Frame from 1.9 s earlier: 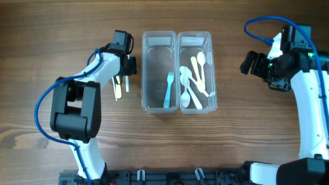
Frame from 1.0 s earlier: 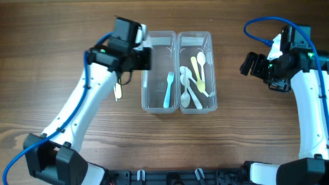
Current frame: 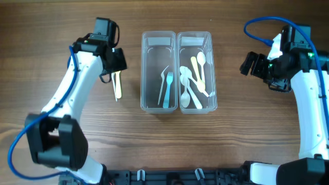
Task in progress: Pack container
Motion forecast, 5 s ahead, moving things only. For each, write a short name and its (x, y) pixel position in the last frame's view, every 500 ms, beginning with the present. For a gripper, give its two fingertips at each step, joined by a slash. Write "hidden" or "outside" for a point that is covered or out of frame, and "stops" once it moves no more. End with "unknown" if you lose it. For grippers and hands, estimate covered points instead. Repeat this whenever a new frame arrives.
translucent white plastic fork: (162, 85) (162, 85) (162, 85) (162, 85) (162, 85) (155, 84) stops
yellow plastic fork: (118, 81) (118, 81) (118, 81) (122, 84) (141, 65) (171, 76) stops
robot's left gripper: (110, 68)/(121, 65) (116, 76)/(123, 74) (117, 78)/(124, 76) (121, 81)/(122, 80) (138, 57)/(138, 56) (155, 68)/(166, 69) (104, 56)/(122, 52) (101, 76)/(111, 73) (105, 78)/(113, 75) (105, 81)/(112, 79) (113, 68)/(124, 67)

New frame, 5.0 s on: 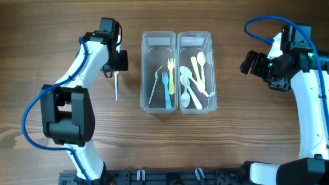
white plastic fork: (117, 82) (117, 82) (117, 82) (116, 84) (116, 85) (122, 83) (151, 70) (166, 70) stops
robot's left gripper: (113, 68)/(124, 67) (111, 74)/(122, 73) (116, 77)/(118, 77) (112, 80)/(121, 80) (113, 80)/(120, 79) (116, 83)/(116, 83) (146, 47)/(147, 47) (156, 57)/(166, 58) (118, 47)/(131, 48) (30, 102)/(52, 96) (30, 106)/(72, 94)
robot's right gripper: (241, 67)/(266, 77) (241, 67)/(266, 78) (241, 69)/(266, 79) (241, 70)/(266, 81) (241, 71)/(266, 82) (241, 72)/(266, 83) (241, 72)/(266, 82) (241, 69)/(266, 79) (245, 57)/(272, 62) (266, 94)/(309, 85) (263, 97)/(305, 88)

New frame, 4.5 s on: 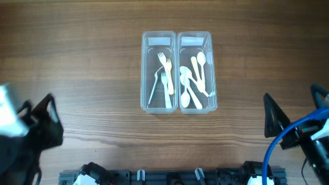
robot's left gripper: (30, 102)/(52, 96) (30, 106)/(72, 94) (29, 106)/(72, 94) (30, 106)/(72, 94) (29, 106)/(72, 94) (29, 106)/(72, 94) (29, 106)/(72, 94) (29, 106)/(72, 94) (28, 108)/(67, 92) (64, 102)/(88, 86) (75, 116)/(96, 103)
robot's right gripper: (266, 94)/(309, 85) (263, 97)/(305, 88) (263, 97)/(305, 88) (258, 91)/(298, 83) (233, 104)/(261, 99) (226, 110)/(251, 106) stops

